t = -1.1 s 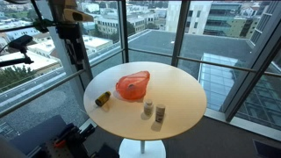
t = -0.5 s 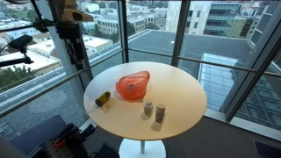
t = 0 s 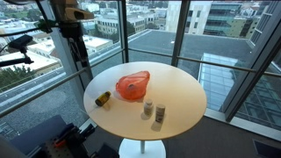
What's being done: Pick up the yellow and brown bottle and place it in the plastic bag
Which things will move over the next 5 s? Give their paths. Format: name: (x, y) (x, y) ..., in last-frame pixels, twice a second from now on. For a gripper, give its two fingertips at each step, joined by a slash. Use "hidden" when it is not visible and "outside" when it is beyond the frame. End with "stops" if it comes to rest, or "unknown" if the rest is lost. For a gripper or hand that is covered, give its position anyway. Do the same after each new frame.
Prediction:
yellow and brown bottle: (103, 99) (103, 99) (103, 99) (103, 99) (103, 99) (103, 99) (103, 99) (103, 99) (103, 98) (105, 94) (108, 86)
gripper: (84, 67)/(78, 62) (92, 69)/(85, 63) (97, 75)/(90, 69) (97, 76)/(90, 70) (103, 84)/(95, 79) (104, 93)/(96, 87) (107, 97)/(98, 91) (107, 98)/(99, 93) (107, 100)/(102, 97) (108, 97)/(103, 94) (110, 85)/(106, 83)

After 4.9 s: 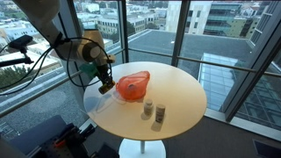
yellow and brown bottle: (107, 87) (113, 85) (119, 82) (124, 81) (126, 81) (128, 81) (130, 83) (130, 86) (130, 89) stops
gripper: (109, 89)/(105, 86) (115, 81)/(111, 78) (122, 83)/(120, 79) (124, 83)/(122, 79) (126, 83)/(124, 80) (130, 82)/(128, 79) (128, 84)/(127, 81) (128, 85)/(125, 79) (128, 81)/(124, 75) (127, 80)/(121, 74) (125, 77)/(118, 72)

